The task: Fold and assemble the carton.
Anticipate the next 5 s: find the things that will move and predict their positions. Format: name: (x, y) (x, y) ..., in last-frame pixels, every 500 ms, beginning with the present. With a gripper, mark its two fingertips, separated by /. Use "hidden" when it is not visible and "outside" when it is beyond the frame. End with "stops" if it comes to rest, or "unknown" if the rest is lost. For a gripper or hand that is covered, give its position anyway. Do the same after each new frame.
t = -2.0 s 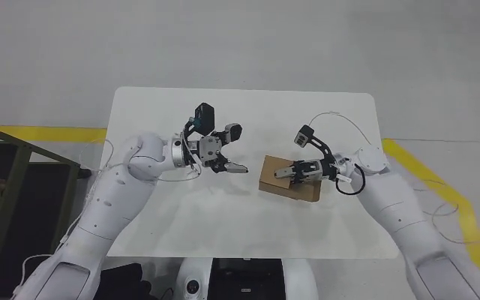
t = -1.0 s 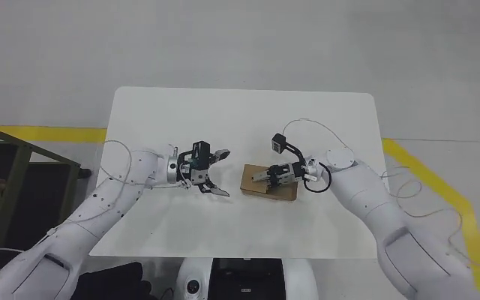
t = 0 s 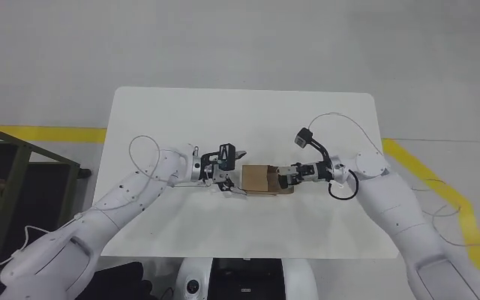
robot's left gripper: (246, 153)/(246, 196) (249, 157)/(248, 200) (252, 158)/(251, 199) (255, 160)/(254, 196) stops
robot's right gripper: (280, 171)/(276, 180) (289, 179)/(281, 184) (292, 179)/(284, 185) (294, 185)/(287, 196) (279, 197)/(279, 198) (277, 189)/(277, 189) (272, 191)/(272, 191) (278, 184)/(278, 184) (271, 185)/(271, 185) (267, 184)/(267, 184) (289, 170)/(289, 170)

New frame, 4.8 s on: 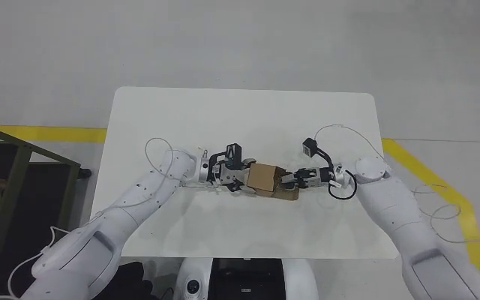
robot's right gripper: (280, 180)/(280, 180) (287, 170)/(287, 170) (284, 173)/(284, 173) (278, 175)/(278, 175) (269, 176)/(269, 176) (263, 177)/(263, 177) (274, 170)/(274, 170) (299, 169)/(301, 173) (297, 186)/(299, 188) (295, 186)/(296, 187) (294, 182)/(294, 182)

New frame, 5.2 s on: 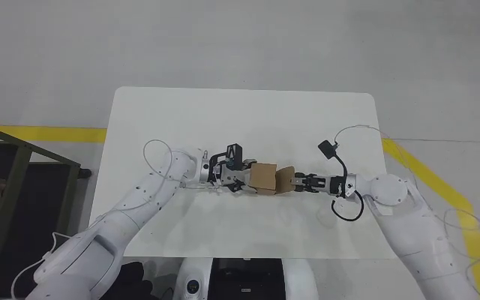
robot's right gripper: (290, 181)/(290, 181) (281, 180)/(285, 183) (278, 181)/(279, 185) (280, 178)/(280, 180) (280, 177)/(280, 178) (280, 177)/(280, 177) (280, 176)/(280, 180) (279, 177)/(279, 183) (279, 177)/(280, 183) (276, 177)/(277, 183) (272, 178)/(274, 183)

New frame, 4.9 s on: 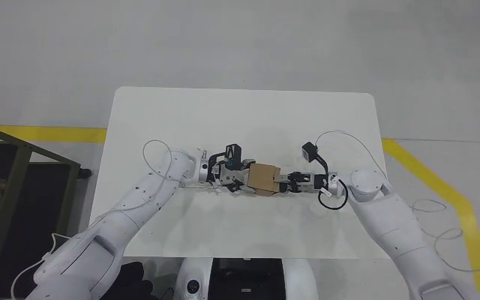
robot's left gripper: (255, 164)/(256, 193) (255, 164)/(255, 193) (255, 163)/(255, 192) (256, 163)/(256, 192) (256, 163)/(256, 192) (256, 163)/(256, 192) (254, 157)/(254, 196) (242, 145)/(245, 188) (215, 122)/(228, 158) (184, 110)/(202, 137) (160, 105)/(180, 128)
robot's right gripper: (273, 179)/(275, 183) (274, 177)/(277, 183) (278, 179)/(278, 180) (275, 180)/(275, 180) (279, 182)/(279, 183) (273, 184)/(273, 184) (280, 180)/(280, 180) (295, 162)/(296, 174) (319, 140)/(316, 148) (332, 118)/(330, 122) (345, 100)/(344, 103)

